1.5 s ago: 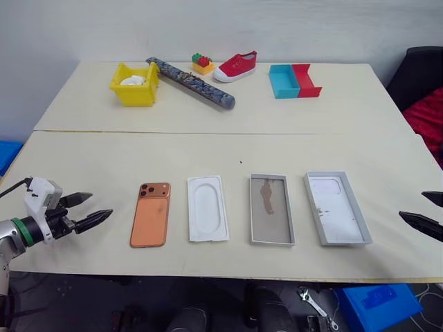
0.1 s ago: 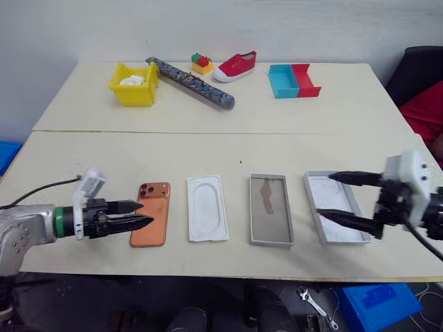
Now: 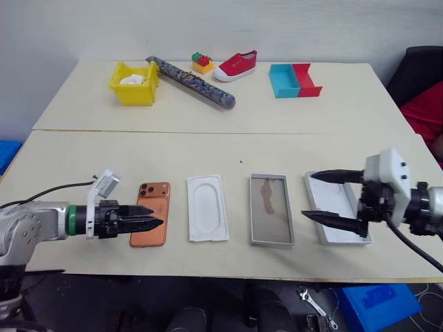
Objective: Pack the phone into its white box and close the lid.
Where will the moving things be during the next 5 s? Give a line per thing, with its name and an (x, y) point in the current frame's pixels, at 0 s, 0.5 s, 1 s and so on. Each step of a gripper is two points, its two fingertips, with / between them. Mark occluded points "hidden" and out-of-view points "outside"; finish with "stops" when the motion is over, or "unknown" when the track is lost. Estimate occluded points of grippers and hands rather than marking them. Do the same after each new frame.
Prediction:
orange phone: (151, 214) (155, 213) (159, 211) (161, 210) (160, 210) (157, 211) stops
white insert tray: (208, 208) (213, 207) (219, 206) (227, 205) (235, 206) (234, 206) (231, 204) (225, 197) (218, 191) (226, 194) (253, 208)
white box base with grey interior: (271, 210) (275, 210) (278, 211) (280, 212) (279, 211) (277, 211) (279, 210) (281, 206) (284, 203) (278, 210) (276, 221)
white box lid with phone picture: (337, 208) (342, 210) (346, 212) (348, 213) (345, 212) (341, 211) (341, 211) (341, 210) (341, 209) (342, 209) (344, 211)
left gripper: (154, 211)/(164, 221) (175, 212)/(181, 219) (196, 213)/(197, 216) (213, 212)/(210, 213) (211, 214)/(208, 215) (216, 220)/(212, 220) (225, 220)/(219, 222) (215, 216)/(210, 217) (205, 211)/(202, 213) (211, 215)/(209, 216) (237, 228)/(234, 228)
right gripper: (310, 176)/(300, 212) (302, 179)/(292, 216) (293, 182)/(285, 220) (287, 184)/(278, 223) (291, 188)/(281, 227) (292, 193)/(283, 231) (289, 199)/(281, 233) (284, 213)/(278, 234) (278, 227)/(275, 236) (274, 240)/(274, 244) (278, 249)/(281, 253)

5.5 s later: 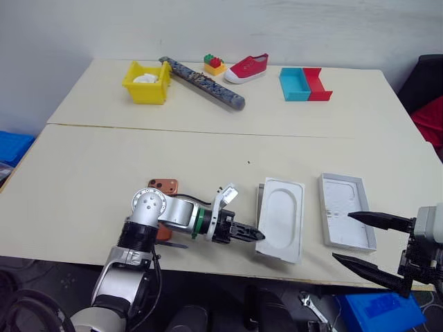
orange phone: (158, 210) (159, 210) (159, 210) (159, 210) (153, 211) (154, 211) (154, 211) (157, 210) (153, 211) (150, 212) (147, 214)
white insert tray: (280, 219) (278, 218) (278, 222) (278, 223) (273, 221) (276, 221) (278, 219) (280, 217) (277, 216) (275, 215) (271, 215)
white box base with grey interior: (278, 222) (279, 223) (278, 223) (278, 223) (274, 222) (276, 222) (278, 220) (280, 218) (277, 217) (275, 216) (271, 216)
white box lid with phone picture: (347, 212) (348, 212) (348, 212) (348, 212) (342, 209) (344, 209) (345, 210) (348, 211) (343, 209) (339, 207) (336, 205)
left gripper: (266, 237)/(263, 238) (265, 235)/(262, 236) (273, 234)/(258, 238) (272, 219)/(258, 224) (243, 198)/(238, 208) (233, 183)/(236, 209) (233, 181)/(238, 211) (233, 189)/(236, 219) (200, 196)/(205, 220) (147, 203)/(154, 217) (132, 226)/(127, 228)
right gripper: (347, 214)/(332, 254) (338, 214)/(322, 251) (335, 214)/(319, 251) (327, 212)/(311, 249) (295, 207)/(288, 232) (281, 203)/(280, 209) (279, 201)/(279, 204) (276, 222)/(276, 225) (261, 225)/(261, 228) (233, 210)/(233, 212) (196, 214)/(196, 217)

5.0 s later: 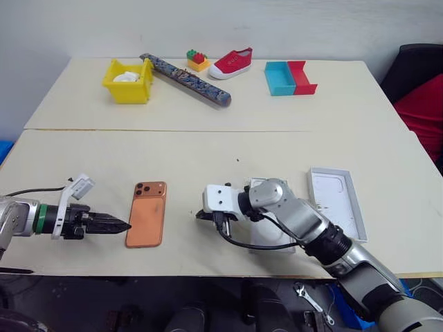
orange phone: (147, 214) (158, 214) (167, 214) (170, 213) (176, 210) (179, 209) (165, 213) (165, 211) (169, 206) (162, 207) (164, 203)
white box lid with phone picture: (336, 205) (339, 205) (341, 207) (340, 207) (344, 209) (344, 210) (327, 203) (329, 205) (336, 209) (330, 206) (329, 205)
left gripper: (132, 226)/(127, 228) (154, 227)/(146, 230) (166, 227)/(157, 229) (169, 223)/(160, 227) (175, 217)/(165, 224) (177, 214)/(167, 222) (163, 221)/(153, 225) (165, 218)/(156, 222) (181, 212)/(170, 218) (181, 216)/(172, 221) (177, 220)/(171, 222)
right gripper: (196, 214)/(196, 217) (186, 220)/(186, 223) (188, 217)/(188, 219) (189, 213)/(189, 216) (195, 209)/(195, 211) (197, 208)/(197, 211) (184, 216)/(184, 219) (184, 215)/(184, 218) (186, 213)/(186, 216) (180, 215)/(180, 218) (188, 207)/(188, 211)

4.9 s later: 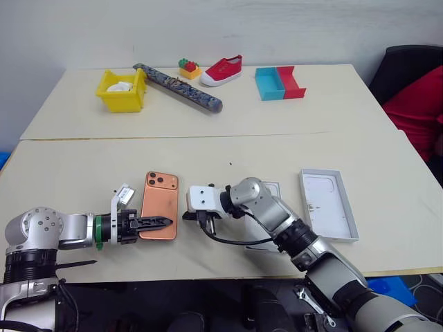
orange phone: (160, 205) (180, 191) (237, 193) (277, 210) (282, 216) (279, 215) (278, 211) (277, 214) (278, 216) (280, 216) (283, 217)
white insert tray: (264, 216) (269, 217) (275, 219) (281, 220) (281, 220) (279, 220) (279, 220) (280, 220) hidden hidden hidden
white box base with grey interior: (264, 217) (269, 218) (275, 219) (281, 221) (281, 221) (279, 221) (279, 221) (280, 221) (281, 220) stops
white box lid with phone picture: (328, 205) (333, 207) (341, 210) (350, 214) (350, 214) (348, 213) (348, 213) (348, 213) (347, 212) stops
left gripper: (173, 221)/(167, 224) (193, 212)/(188, 215) (248, 216)/(243, 218) (287, 230)/(282, 231) (297, 234)/(290, 234) (309, 230)/(294, 230) (309, 229)/(293, 229) (304, 241)/(289, 237) (284, 228)/(275, 230) (260, 207)/(258, 219) (236, 189)/(240, 211)
right gripper: (182, 215)/(182, 218) (213, 174)/(211, 183) (316, 204)/(301, 240) (327, 211)/(305, 246) (328, 211)/(306, 246) (325, 210)/(303, 245) (321, 209)/(298, 243) (319, 209)/(297, 244) (324, 209)/(300, 240) (331, 210)/(304, 235) (339, 210)/(309, 228)

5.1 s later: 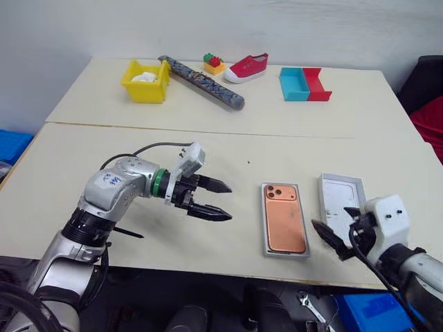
white box lid with phone picture: (346, 212) (344, 211) (337, 212) (328, 216) (330, 218) (330, 217) (330, 216) (325, 205) (258, 181) (255, 205) (262, 212)
left gripper: (232, 191)/(233, 217) (236, 182)/(236, 213) (235, 179)/(236, 212) (232, 179)/(233, 212) (228, 179)/(230, 211) (229, 178)/(231, 209) (229, 177)/(232, 208) (232, 178)/(235, 209) (232, 179)/(233, 212) (228, 190)/(229, 212) (250, 202)/(249, 205)
right gripper: (343, 207)/(311, 220) (334, 202)/(306, 204) (319, 198)/(308, 197) (307, 196)/(305, 194) (310, 212)/(305, 208) (314, 220)/(308, 215) (311, 220)/(307, 218) (311, 207)/(308, 205) (253, 178)/(251, 174) (253, 195)/(251, 192) (262, 207)/(260, 202)

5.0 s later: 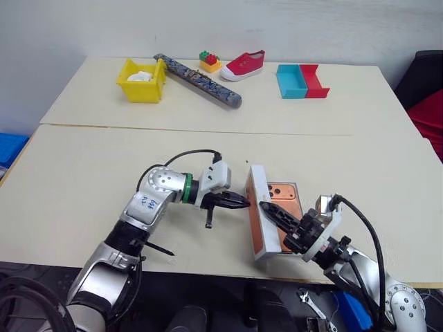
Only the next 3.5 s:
white box lid with phone picture: (262, 212) (267, 212) (282, 223) (283, 223) (288, 218) (290, 215) (289, 216) (284, 215)
left gripper: (250, 202)/(249, 205) (258, 204)/(258, 206) (282, 194)/(281, 197) (261, 206)/(259, 208) (260, 201)/(258, 203) (269, 196)/(268, 199) (274, 195)/(272, 197) (265, 193)/(264, 196)
right gripper: (262, 207)/(260, 202) (295, 211)/(292, 207) (289, 269)/(288, 275) (290, 269)/(290, 273) (289, 262)/(289, 265) (291, 246)/(290, 249) (299, 233)/(298, 236) (301, 233)/(300, 237)

